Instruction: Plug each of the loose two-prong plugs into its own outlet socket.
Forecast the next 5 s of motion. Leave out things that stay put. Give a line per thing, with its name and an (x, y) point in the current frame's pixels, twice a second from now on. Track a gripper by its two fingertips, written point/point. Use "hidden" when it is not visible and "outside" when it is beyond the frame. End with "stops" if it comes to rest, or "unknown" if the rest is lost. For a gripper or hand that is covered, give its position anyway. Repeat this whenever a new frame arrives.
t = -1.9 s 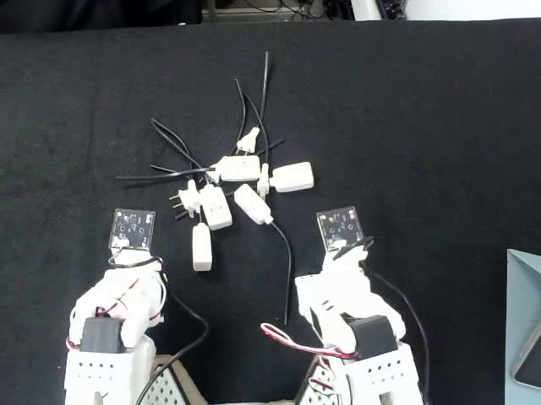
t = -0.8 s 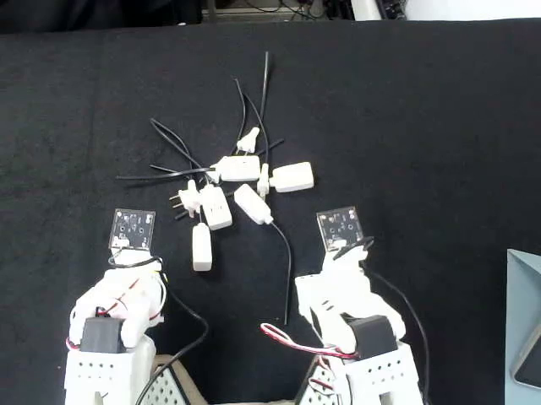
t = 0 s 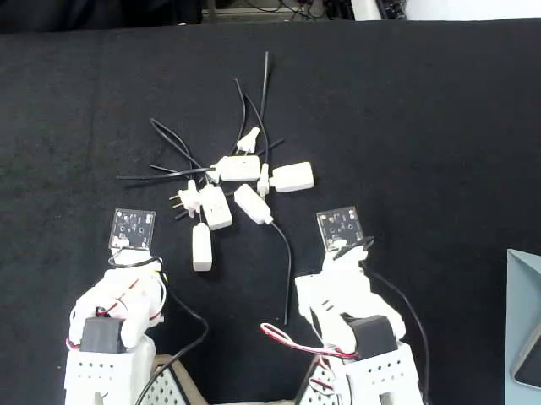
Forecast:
white two-prong plug with black cord: (263, 180) (263, 180) (263, 180) (263, 180) (263, 180) (263, 180) (263, 184) (265, 187) (288, 213) (325, 256) (331, 270)
right gripper: (321, 272)/(330, 269) (321, 271)/(330, 268) (327, 241)/(336, 239) (320, 198)/(330, 194) (278, 162)/(299, 156) (259, 171)/(282, 165) (257, 179)/(274, 175) (259, 184)/(272, 181) (281, 212)/(294, 209) (318, 254)/(331, 251) (324, 267)/(336, 265)

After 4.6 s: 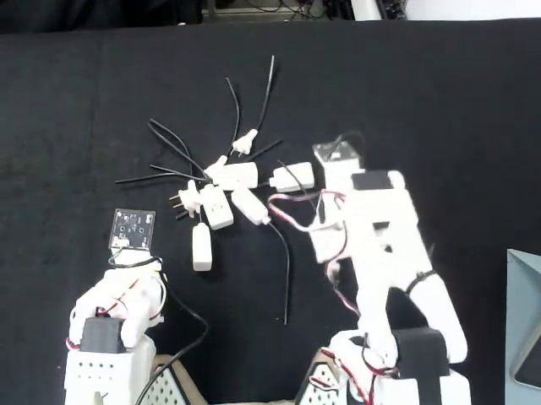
white two-prong plug with black cord: (332, 265) (330, 271) (328, 278) (329, 264) hidden (336, 220) (335, 208) (345, 211) (350, 213) stops
white outlet socket with black cord: (201, 247) (201, 247) (201, 247) (201, 247) (201, 247) (201, 247) (201, 247) (201, 247) hidden hidden (184, 248)
left gripper: (139, 274)/(150, 274) (139, 274)/(150, 274) (139, 274)/(150, 274) (139, 274)/(150, 274) (139, 274)/(150, 274) (139, 274)/(150, 274) (141, 270)/(153, 271) (153, 252)/(171, 258) (178, 244)/(203, 256) (178, 240)/(206, 253) (154, 238)/(175, 241)
right gripper: (325, 262)/(338, 260) (323, 269)/(336, 266) (321, 275)/(334, 272) (323, 260)/(335, 257) (338, 232)/(351, 230) (328, 223)/(343, 222) (326, 209)/(341, 213) (336, 212)/(351, 219) (340, 213)/(354, 221) stops

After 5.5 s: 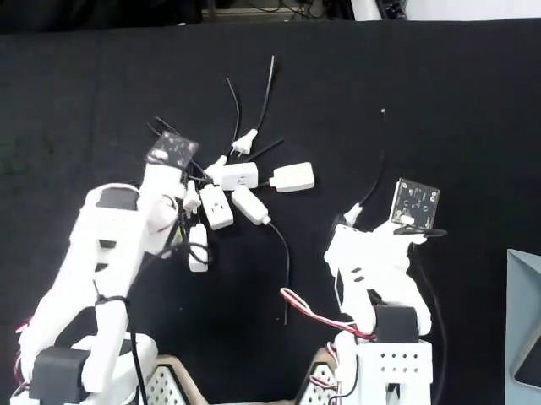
white two-prong plug with black cord: (353, 215) (353, 215) (353, 215) (353, 215) (353, 215) (353, 215) (353, 215) (353, 215) (337, 212) (298, 204) (244, 248)
white outlet socket with black cord: (198, 248) (222, 251) (225, 251) (222, 251) (220, 251) (216, 253) hidden hidden (196, 273) stops
white outlet socket with black cord: (235, 176) (236, 170) (236, 169) (236, 169) (236, 169) (248, 167) stops
white outlet socket with black cord: (216, 207) (224, 204) (226, 203) (226, 203) (227, 203) (251, 211) (255, 213) stops
white outlet socket with black cord: (250, 206) (252, 205) (252, 205) (252, 204) (252, 203) (269, 199) stops
white two-prong plug with black cord: (191, 197) (194, 197) hidden hidden hidden hidden (208, 204) stops
white two-prong plug with black cord: (216, 169) (216, 169) (216, 169) (216, 169) (216, 169) (223, 163) stops
left gripper: (161, 233)/(180, 240) (196, 241)/(215, 251) (204, 245)/(225, 251) (206, 247)/(229, 248) (208, 249)/(233, 246) (206, 242)/(226, 252) (194, 254)/(214, 269) (186, 255)/(206, 270) (172, 244)/(191, 255) (147, 221)/(164, 227) (162, 195)/(173, 196)
right gripper: (342, 216)/(357, 224) (342, 216)/(357, 224) (342, 216)/(357, 224) (342, 216)/(357, 224) (342, 216)/(357, 224) (342, 216)/(357, 224) (342, 216)/(357, 224) (342, 216)/(357, 224) (327, 213)/(342, 218) (289, 206)/(306, 203) (234, 252)/(248, 240)

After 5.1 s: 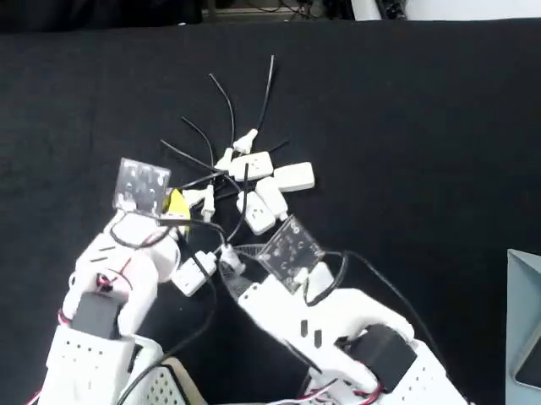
white two-prong plug with black cord: (232, 259) (221, 276) (222, 276) (218, 271) (211, 263) hidden hidden hidden hidden hidden hidden
white outlet socket with black cord: (194, 273) (194, 273) hidden (194, 273) (194, 273) (194, 273) (194, 273) (196, 273) (196, 273) (209, 255) (224, 240)
left gripper: (167, 190)/(177, 190) (205, 212)/(211, 214) (205, 225)/(211, 227) (167, 221)/(174, 223) (66, 232)/(74, 231) (90, 246)/(99, 246) (145, 262)/(157, 269) (169, 276)/(188, 293) (180, 268)/(201, 288) (196, 251)/(216, 270) (207, 238)/(227, 254)
right gripper: (222, 263)/(236, 250) (215, 283)/(227, 269) (215, 283)/(228, 269) (212, 280)/(224, 265) (202, 272)/(216, 258) (231, 242)/(243, 232) (287, 196)/(301, 192) (319, 189)/(333, 189) (325, 187)/(340, 189) (325, 187)/(340, 189) (321, 190)/(335, 191)

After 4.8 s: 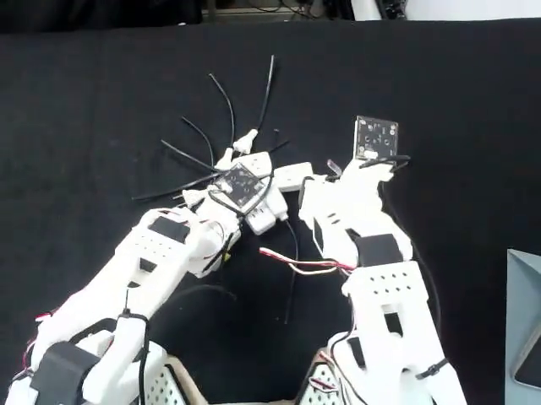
left gripper: (209, 239)/(228, 256) (205, 236)/(224, 251) (156, 239)/(171, 245) (127, 242)/(139, 241) stops
right gripper: (325, 187)/(340, 189) (314, 193)/(328, 195) (248, 227)/(261, 220) (210, 248)/(222, 235) (212, 247)/(223, 235) (214, 245)/(225, 233) (215, 240)/(226, 229) (214, 246)/(225, 234) (213, 247)/(224, 235) (213, 245)/(223, 232) (213, 241)/(222, 229)

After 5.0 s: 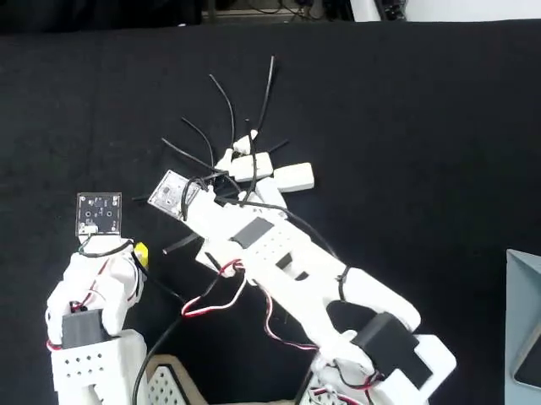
white two-prong plug with black cord: hidden (213, 229) (232, 169) (252, 110) (290, 94) (311, 86) (307, 82) (303, 67) stops
left gripper: (128, 245)/(140, 244) (128, 245)/(140, 244) (129, 246)/(141, 245) (129, 246)/(141, 246) (129, 246)/(141, 246) (129, 246)/(141, 246) (129, 247)/(141, 246) (129, 247)/(141, 246) (129, 248)/(141, 247) (124, 249)/(136, 248) (116, 250)/(128, 249)
right gripper: (213, 241)/(222, 229) (214, 235)/(225, 223) (234, 178)/(246, 167) (254, 120)/(268, 111) (292, 103)/(306, 97) (314, 96)/(329, 91) (317, 101)/(335, 96) (321, 111)/(345, 104) (311, 170)/(334, 162) (269, 207)/(292, 198) (223, 207)/(244, 197)

